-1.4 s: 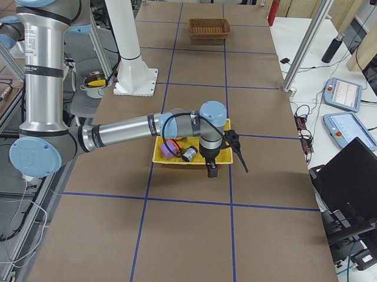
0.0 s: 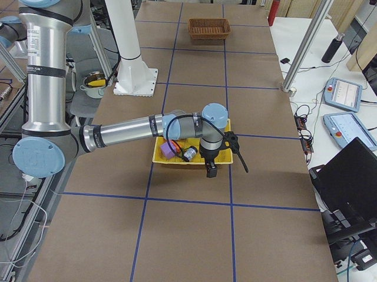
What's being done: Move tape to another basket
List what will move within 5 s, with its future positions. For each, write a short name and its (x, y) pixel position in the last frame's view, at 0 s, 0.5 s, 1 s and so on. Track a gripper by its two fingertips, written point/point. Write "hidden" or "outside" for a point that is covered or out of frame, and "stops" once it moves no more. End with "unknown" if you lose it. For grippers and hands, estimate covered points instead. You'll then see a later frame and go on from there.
yellow tape roll: hidden hidden hidden hidden hidden hidden (204, 135) (204, 132) (206, 127) (210, 115) (204, 95)
robot's right gripper: (203, 158)/(209, 176) (204, 156)/(211, 173) (208, 146)/(217, 161) (202, 137)/(212, 150) (197, 131)/(206, 144) (197, 134)/(206, 147) (197, 135)/(206, 147) (197, 135)/(203, 144) (200, 134)/(202, 137) (206, 120)/(208, 124) (206, 101)/(206, 105)

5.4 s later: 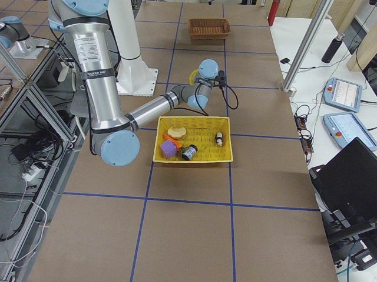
yellow tape roll: (199, 78) (197, 65) (195, 51) (193, 46) (191, 44) (191, 43) (190, 42) (191, 42) (191, 42) (190, 39) (190, 36)
robot's left gripper: (210, 4)/(207, 8) (210, 5)/(207, 8) (211, 9)/(208, 9) (210, 10)/(208, 6) (210, 14)/(207, 9) (213, 23)/(208, 22) (207, 34)/(204, 31) (201, 38)/(201, 32) (195, 36)/(199, 26) (190, 35)/(194, 22) (189, 35)/(193, 21)
robot's right gripper: (200, 89)/(200, 92) (197, 72)/(197, 76) (194, 59)/(193, 63) (191, 53)/(191, 57) (190, 52)/(189, 55) (189, 51)/(188, 54) (189, 50)/(189, 54) (190, 49)/(189, 53) (190, 49)/(189, 52) (189, 47)/(189, 50) (188, 43)/(188, 46)

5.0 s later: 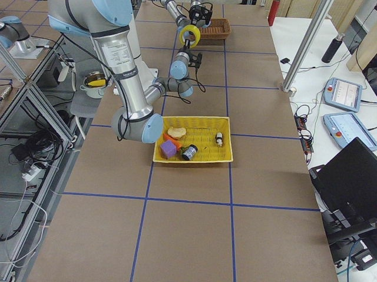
yellow tape roll: (190, 36) (188, 36) (186, 35) (184, 35) (184, 35) (185, 35) (187, 33) (202, 27) (216, 20) (229, 12) (230, 9)
robot's left gripper: (189, 35)/(193, 21) (185, 35)/(189, 21) (184, 34)/(187, 21) (184, 33)/(187, 24) (184, 31)/(186, 26) (184, 30)/(185, 27) (185, 29)/(186, 25) (200, 22)/(201, 19) (217, 17)/(217, 14) (228, 11)/(228, 9) (228, 10)/(229, 9)
robot's right gripper: (188, 43)/(188, 46) (187, 43)/(186, 46) (183, 42)/(183, 45) (181, 42)/(181, 45) (181, 41)/(180, 44) (183, 38)/(180, 48) (186, 37)/(182, 51) (193, 44)/(193, 59) (206, 55)/(208, 71) (210, 78)/(212, 93) (217, 104)/(221, 119)

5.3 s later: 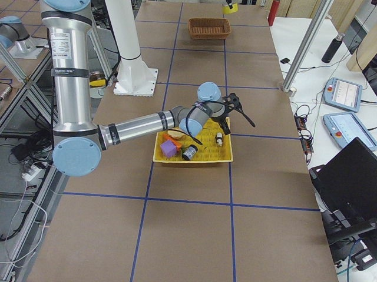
yellow tape roll: (230, 8) (224, 13) (217, 17) (213, 21) (211, 23) (211, 25) (211, 27) stops
robot's left gripper: (228, 11)/(229, 11) (222, 15)/(223, 16) (213, 23)/(214, 24) (211, 25)/(211, 27) (209, 28)/(209, 30) (209, 31)/(209, 32) (209, 32)/(209, 33) (209, 31)/(209, 34) (212, 25)/(212, 28) (217, 13)/(217, 16) (218, 4)/(217, 8)
robot's right gripper: (219, 115)/(226, 130) (218, 127)/(226, 142) (215, 139)/(222, 154) (214, 142)/(221, 158) (214, 143)/(221, 159) (214, 143)/(221, 158) (214, 142)/(221, 158) (213, 138)/(221, 154) (216, 134)/(223, 150) (217, 144)/(225, 162) (212, 154)/(220, 172)

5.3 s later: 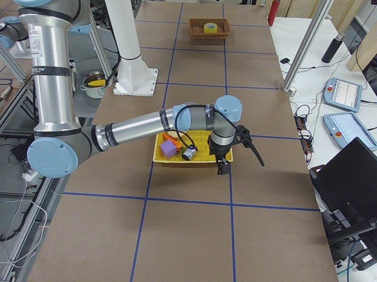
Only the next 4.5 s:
robot's left gripper: outside/(214, 4) outside/(211, 1) outside/(207, 0) stops
robot's right gripper: (212, 155)/(220, 173) (209, 157)/(217, 176) (205, 159)/(211, 178) (205, 158)/(212, 177) (203, 162)/(210, 181) (200, 166)/(207, 184) stops

